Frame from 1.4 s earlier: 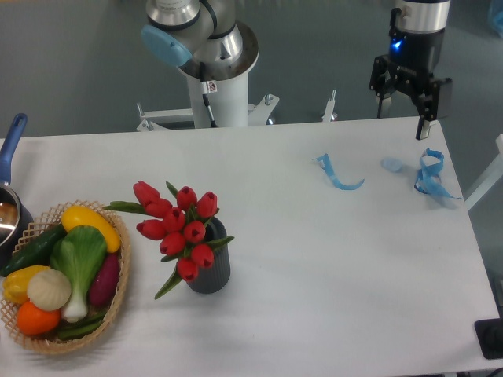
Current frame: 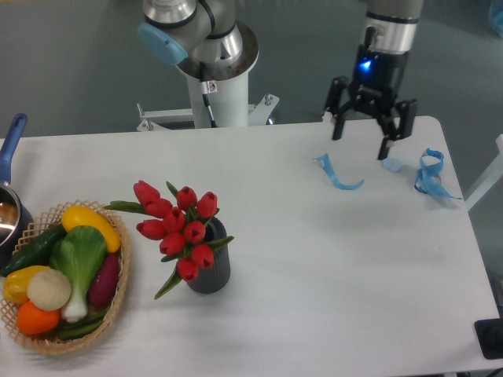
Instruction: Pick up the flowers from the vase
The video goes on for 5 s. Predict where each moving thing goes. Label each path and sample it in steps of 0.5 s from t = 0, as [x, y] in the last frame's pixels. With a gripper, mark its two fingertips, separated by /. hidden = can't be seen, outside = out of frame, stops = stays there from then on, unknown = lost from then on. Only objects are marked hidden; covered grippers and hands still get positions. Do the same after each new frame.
red tulip bouquet: [180, 231] [180, 231] [180, 231] [180, 231] [180, 231] [180, 231] [178, 230] [182, 233] [178, 216] [169, 183] [239, 169]
gripper: [379, 157]/[336, 139] [319, 183]/[276, 160] [238, 209]/[204, 177] [220, 219]/[188, 184] [218, 236]/[188, 201] [203, 250]/[175, 213] [194, 250]/[175, 225] [197, 247]/[184, 231] [191, 237]/[175, 221] [181, 208]/[161, 191] [197, 169]/[172, 152]

